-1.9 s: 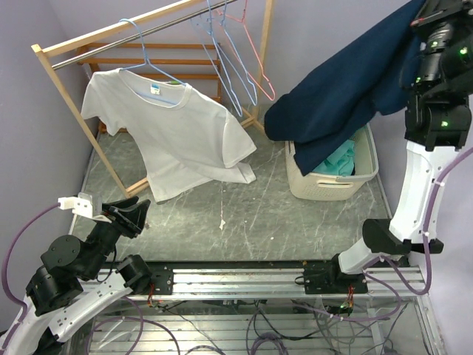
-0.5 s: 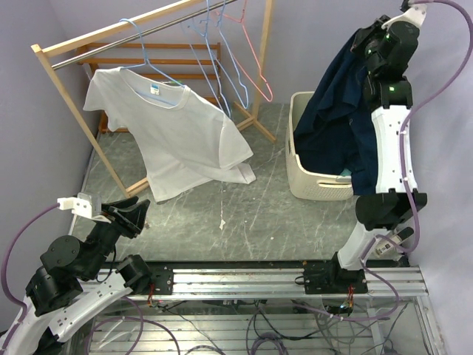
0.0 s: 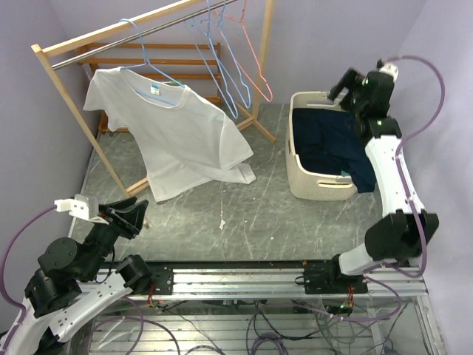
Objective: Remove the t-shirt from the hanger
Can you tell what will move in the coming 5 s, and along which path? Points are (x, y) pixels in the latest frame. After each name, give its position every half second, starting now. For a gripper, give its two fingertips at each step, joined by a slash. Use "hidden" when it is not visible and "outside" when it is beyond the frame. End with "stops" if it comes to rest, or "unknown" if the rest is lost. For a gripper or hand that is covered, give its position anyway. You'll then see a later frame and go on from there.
navy t-shirt: (330, 144) (329, 143) (330, 138) (325, 136) stops
white t-shirt: (172, 132) (172, 132) (172, 132) (172, 132) (172, 132) (172, 132) (172, 132) (172, 132) (172, 132) (172, 131) (169, 121)
blue wire hanger: (152, 77) (152, 77) (152, 77) (152, 77) (152, 77) (152, 77) (152, 77) (152, 77) (152, 76) (153, 75) (156, 62)
robot's right gripper: (334, 89)/(354, 101) (351, 138)/(372, 154) (364, 166)/(370, 171) (357, 133)/(357, 133) (310, 149)/(315, 151) (284, 120)/(291, 119) (214, 111)/(221, 102) (202, 102)/(208, 93) (196, 110)/(197, 107) (197, 108)/(197, 108) (201, 93)/(201, 93)

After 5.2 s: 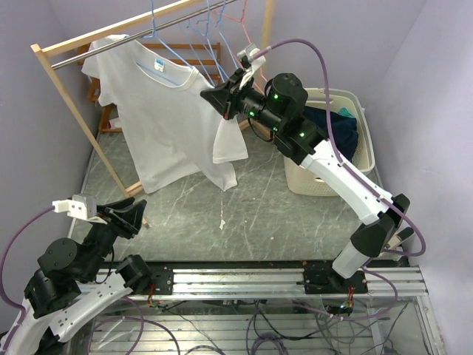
white t-shirt: (167, 115) (186, 157) (204, 199) (212, 207) (211, 213) (204, 220) (193, 225) (196, 224) (210, 219) (198, 225) (181, 238)
blue wire hanger: (157, 55) (176, 114) (195, 173) (203, 188) (207, 197) (206, 200) (194, 201) (175, 203) (169, 205) (160, 207) (154, 208)
robot's left gripper: (131, 195)/(144, 197) (130, 191)/(151, 201) (164, 152)/(184, 180) (190, 172)/(202, 201) (205, 176)/(214, 201) (214, 191)/(215, 193) (201, 190)/(201, 192) (185, 193)/(185, 194) (183, 194)/(184, 195) (168, 195)/(168, 196) (157, 197)/(158, 198)
robot's right gripper: (202, 91)/(202, 91) (235, 129)/(235, 129) (250, 198)/(250, 198) (260, 203)/(260, 203) (263, 210)/(263, 210) (263, 211)/(263, 211) (263, 221)/(264, 205) (289, 184)/(289, 184) (305, 176)/(305, 176) (296, 183)/(296, 183) (279, 197)/(284, 193)

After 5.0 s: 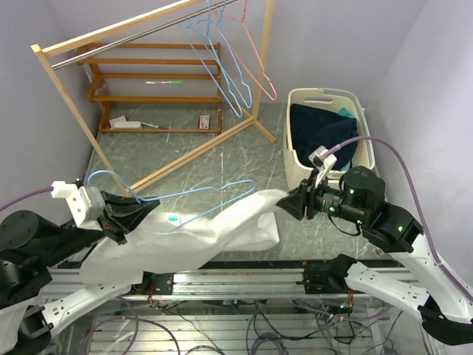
white t-shirt: (179, 240) (189, 241) (194, 244) (193, 247) stops
blue wire hanger: (153, 209) (204, 207) (218, 206) (230, 194) (223, 148) (199, 96) (178, 63) (180, 60) (181, 65) (181, 70) (179, 72)
robot's left gripper: (159, 196)/(160, 197) (219, 196)/(219, 197) (229, 194)/(229, 195) (218, 177)/(224, 190) (154, 186)/(165, 195) (135, 195)/(147, 201) stops
robot's right gripper: (277, 200)/(282, 195) (276, 197)/(278, 186) (260, 205)/(261, 195) (267, 200)/(267, 200) (255, 166)/(255, 166) (223, 93)/(223, 93) (197, 80)/(197, 80) (211, 129)/(227, 116) (210, 249)/(218, 226) (190, 273)/(195, 247) (180, 269)/(188, 245)

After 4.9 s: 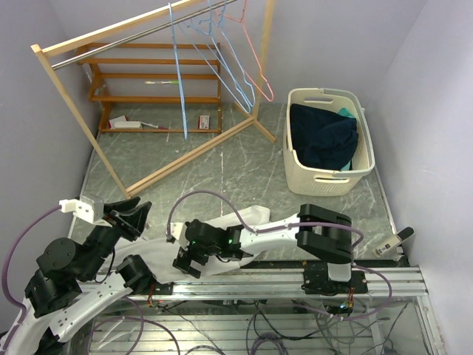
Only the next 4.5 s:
white t-shirt: (191, 248) (196, 235) (247, 181) (297, 113) (313, 124) (323, 134) stops
robot's right gripper: (182, 271)/(190, 246) (184, 244)/(184, 244) (260, 148)/(260, 148) (320, 65)/(320, 65) (341, 79)/(341, 79) (316, 151)/(330, 159) (326, 119)/(348, 127) (312, 157)/(332, 156) (314, 163)/(335, 163) (316, 163)/(338, 164)

